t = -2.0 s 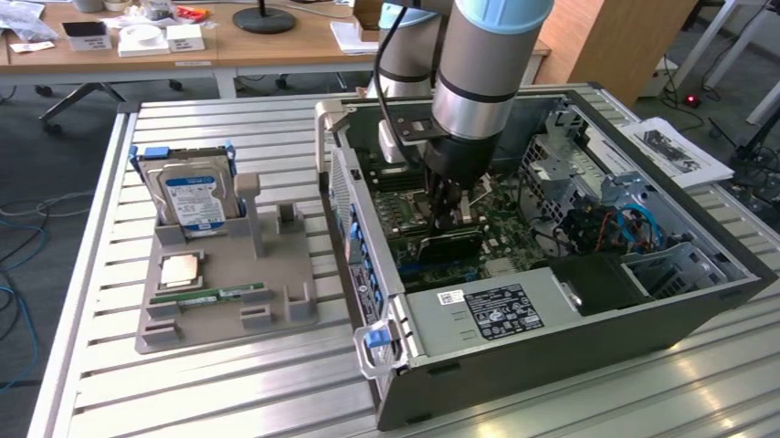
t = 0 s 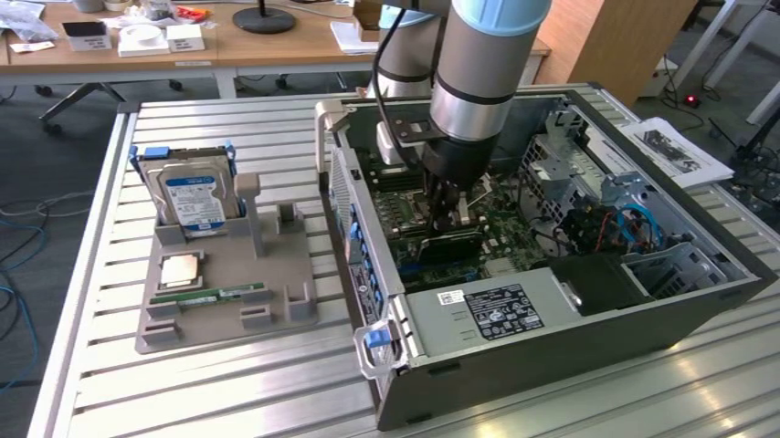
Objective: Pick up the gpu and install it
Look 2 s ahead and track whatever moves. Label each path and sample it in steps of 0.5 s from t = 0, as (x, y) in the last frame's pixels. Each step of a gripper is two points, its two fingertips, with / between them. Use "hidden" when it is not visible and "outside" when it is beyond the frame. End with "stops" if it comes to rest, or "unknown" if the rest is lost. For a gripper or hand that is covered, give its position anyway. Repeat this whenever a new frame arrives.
black robot gripper: (434, 229)/(440, 230) (435, 225)/(441, 226) (436, 221)/(442, 222) (436, 217)/(442, 218) (437, 213)/(443, 214)

